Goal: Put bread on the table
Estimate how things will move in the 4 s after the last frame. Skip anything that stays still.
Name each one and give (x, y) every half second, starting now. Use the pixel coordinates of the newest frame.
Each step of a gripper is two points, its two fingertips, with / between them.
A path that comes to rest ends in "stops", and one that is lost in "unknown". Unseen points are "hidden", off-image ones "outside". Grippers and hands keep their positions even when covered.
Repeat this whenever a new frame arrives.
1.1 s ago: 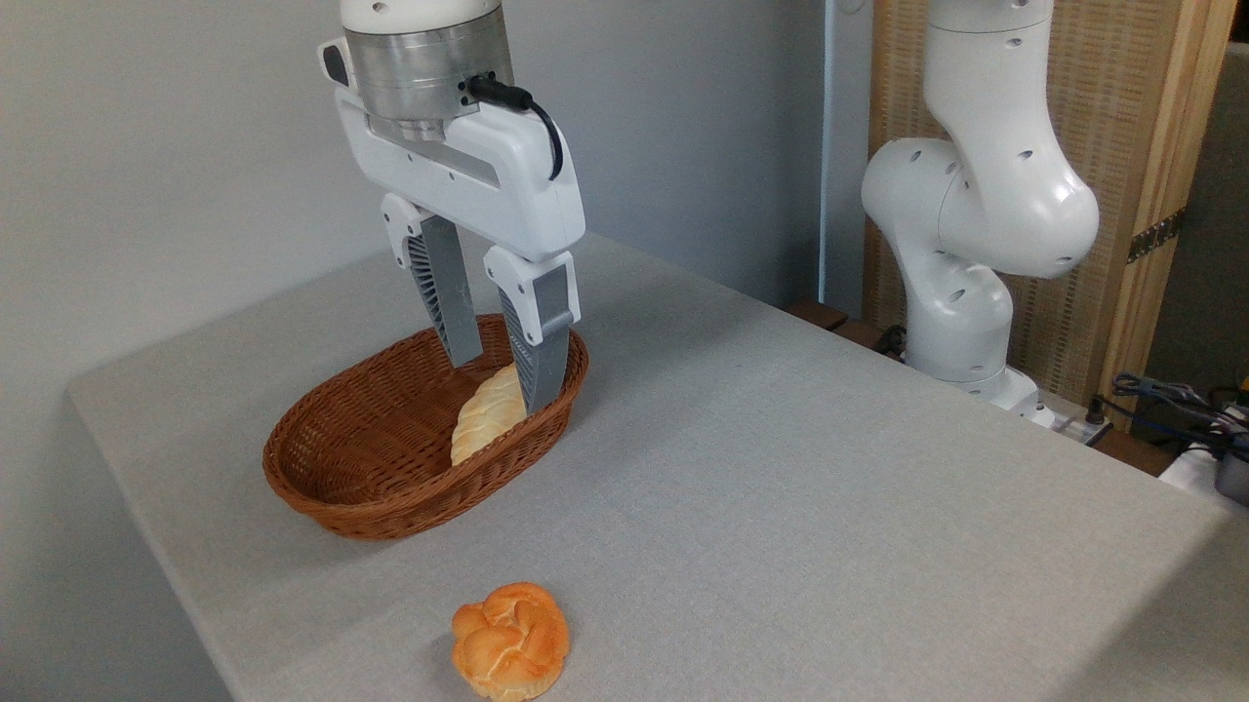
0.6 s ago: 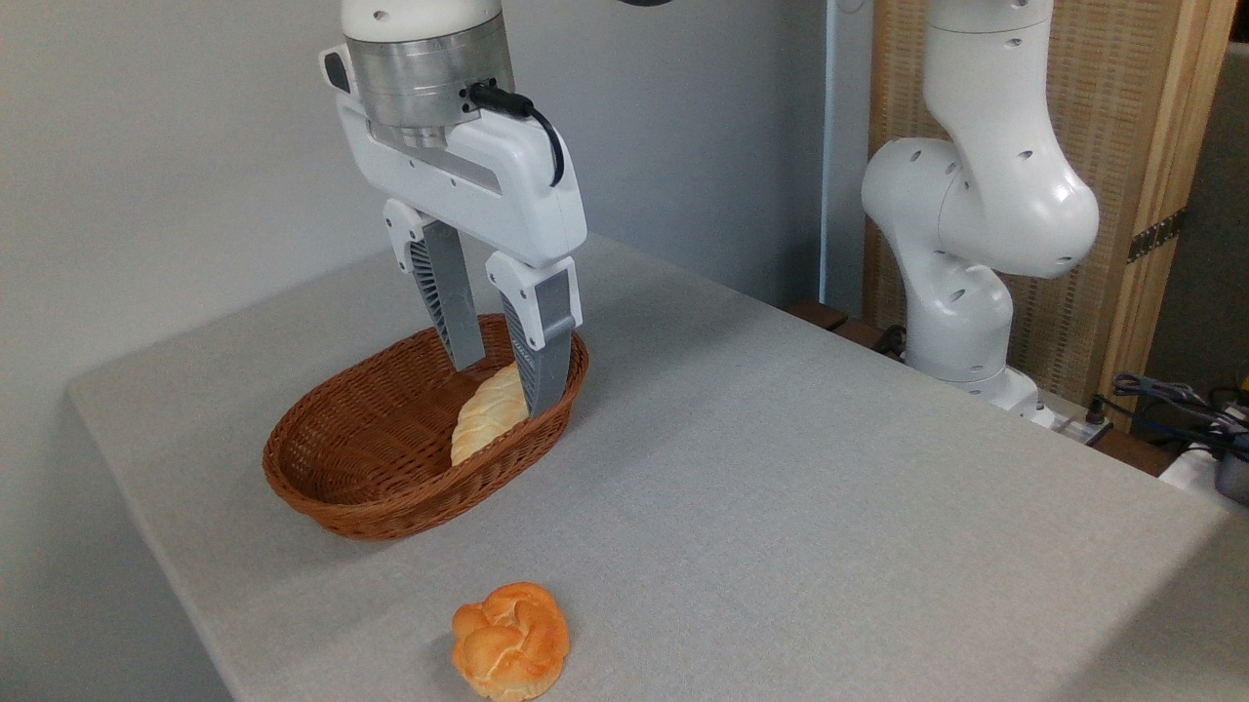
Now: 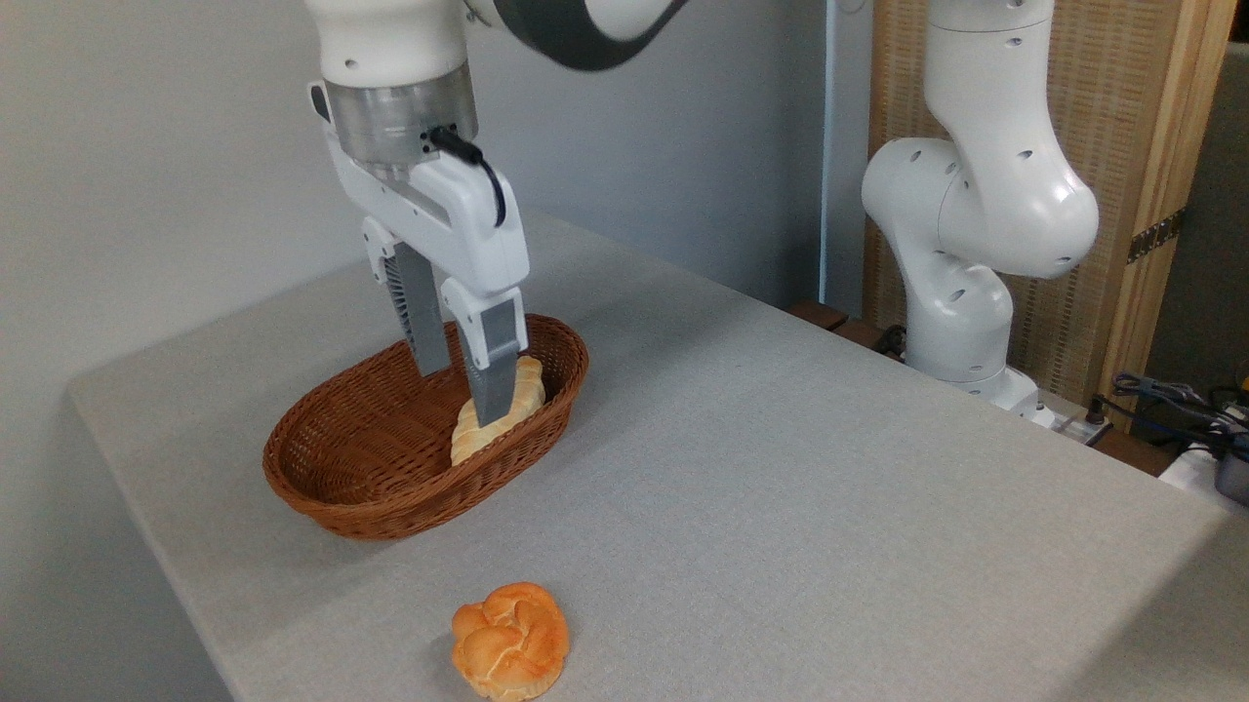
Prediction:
long pale bread roll: (498, 411) (498, 411) (499, 411) (498, 411) (497, 411) (479, 406) (445, 397) (525, 384) (581, 465)
robot gripper: (433, 372)/(492, 421) (439, 343)/(480, 392) (457, 387)/(496, 433) (464, 407)/(497, 445) (467, 412)/(493, 441) (452, 409)/(469, 427) (415, 394)/(431, 411) (493, 383)/(509, 401) (563, 385)/(588, 417)

